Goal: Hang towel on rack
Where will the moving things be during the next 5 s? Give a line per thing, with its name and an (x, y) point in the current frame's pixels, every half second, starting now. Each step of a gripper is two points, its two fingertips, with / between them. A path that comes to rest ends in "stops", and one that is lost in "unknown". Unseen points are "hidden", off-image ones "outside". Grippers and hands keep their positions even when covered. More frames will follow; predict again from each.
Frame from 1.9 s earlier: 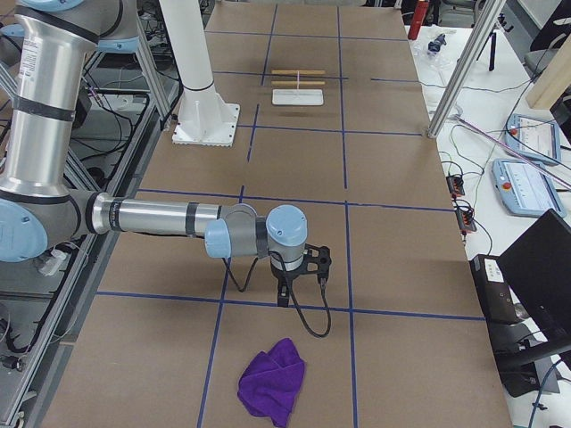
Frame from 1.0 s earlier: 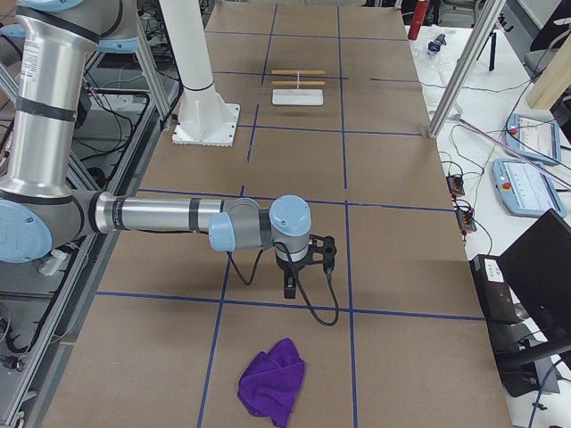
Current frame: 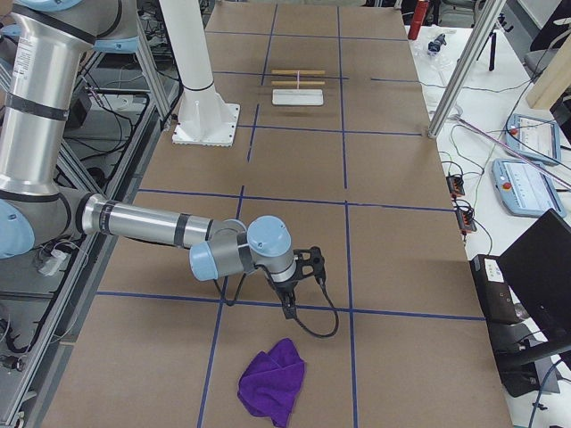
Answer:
purple towel: (272, 383) (272, 383) (272, 383) (272, 383) (272, 383) (273, 376) (279, 348) (297, 283) (335, 208) (331, 157) (316, 129)
robot's left gripper: outside outside outside outside outside outside outside outside outside/(339, 3) (353, 9)/(347, 13) (350, 35)/(353, 38)
robot's right gripper: (289, 281)/(294, 311) (273, 317)/(282, 347) (269, 323)/(280, 350) (262, 340)/(271, 362) (257, 352)/(265, 367) (265, 355)/(265, 355) (282, 317)/(282, 318) (318, 235)/(318, 235) (351, 150)/(351, 150) (340, 111)/(340, 111) (324, 84)/(324, 84)

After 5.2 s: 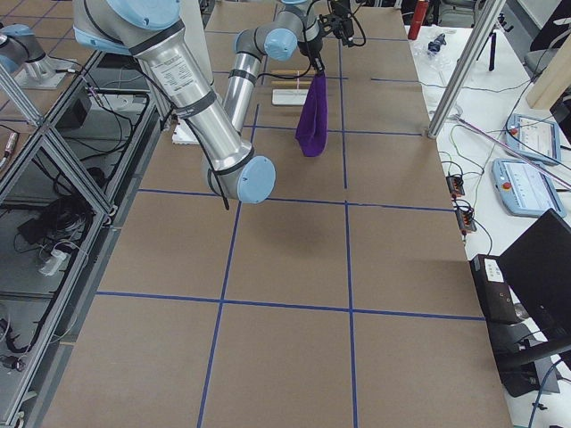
purple towel: (312, 119) (310, 111) (308, 104) (308, 101) (309, 101) (309, 106) (309, 111) (309, 107) (308, 98) (308, 88) (310, 78)
robot's left gripper: (344, 48)/(350, 50) (332, 70)/(340, 70) (319, 82)/(327, 83) (314, 85)/(322, 86) (313, 87)/(320, 87) (316, 87)/(316, 87) (316, 86)/(316, 86) (316, 79)/(316, 79) (315, 66)/(316, 66) (310, 62)/(310, 62) (309, 62)/(309, 62)
robot's right gripper: (320, 76)/(320, 77) (313, 64)/(313, 65) (312, 59)/(312, 59) (314, 58)/(314, 58) (315, 56)/(315, 57) (315, 58)/(315, 58) (313, 67)/(315, 70) (310, 86)/(319, 100) (318, 118)/(329, 131) (322, 144)/(336, 158) (317, 171)/(330, 187)

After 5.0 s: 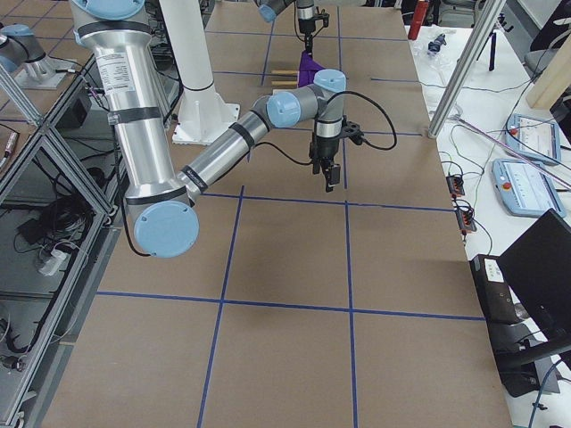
robot's left gripper: (310, 62)/(310, 62) (311, 61)/(311, 64) (324, 38)/(319, 46) (323, 15)/(320, 21) outside/(317, 5) outside/(310, 4) outside/(309, 2) outside/(311, 0) stops
robot's right gripper: (316, 174)/(329, 190) (314, 195)/(323, 213) (314, 208)/(320, 229) (302, 228)/(304, 254) (288, 263)/(286, 294) (294, 272)/(292, 303) stops

